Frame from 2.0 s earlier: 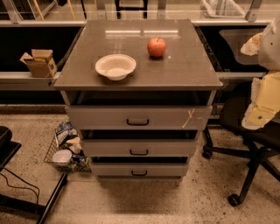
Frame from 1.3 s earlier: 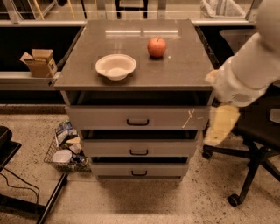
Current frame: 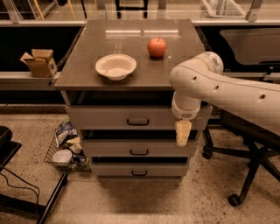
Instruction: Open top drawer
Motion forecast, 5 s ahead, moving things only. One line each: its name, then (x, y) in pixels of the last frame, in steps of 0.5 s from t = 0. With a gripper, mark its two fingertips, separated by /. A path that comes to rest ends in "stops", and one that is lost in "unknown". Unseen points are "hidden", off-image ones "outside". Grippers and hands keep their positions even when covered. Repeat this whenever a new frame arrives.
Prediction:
gray top drawer: (138, 108) (138, 108) (138, 108) (138, 108) (138, 109) (138, 111) (138, 114) (138, 117) (138, 118) stops
robot gripper: (181, 144)/(180, 94) (180, 142)/(179, 95) (179, 140)/(178, 95) (180, 132)/(179, 107) (181, 127)/(180, 116) (182, 124)/(181, 121) (184, 126)/(183, 123) (187, 130)/(186, 126) (188, 133)/(188, 129) (190, 135)/(189, 132) (190, 136)/(189, 132)

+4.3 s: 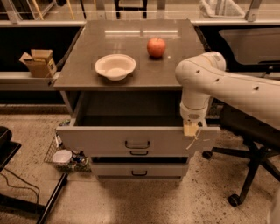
gray top drawer: (138, 120) (138, 120) (138, 120) (138, 120) (138, 120) (138, 121) (138, 125) (137, 130) (137, 133) (137, 135) (137, 136)
robot gripper: (189, 135)/(189, 132) (190, 136)/(189, 132) (190, 142)/(189, 122) (191, 151)/(189, 112) (191, 156)/(190, 111) (192, 158)/(191, 117) (192, 156)/(192, 136) (192, 157)/(192, 150) (192, 162)/(192, 154) (193, 166)/(193, 157) (193, 168)/(193, 159)

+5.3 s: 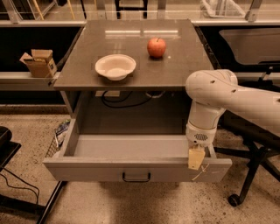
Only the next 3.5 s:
gray top drawer: (137, 136) (137, 136) (137, 136) (137, 136) (137, 140) (137, 144) (137, 147) (137, 148)
robot gripper: (193, 168)/(193, 160) (193, 172)/(192, 155) (194, 181)/(192, 139) (201, 193)/(199, 146) (203, 193)/(202, 168) (204, 194)/(202, 176) (203, 201)/(201, 160) (220, 211)/(217, 153)

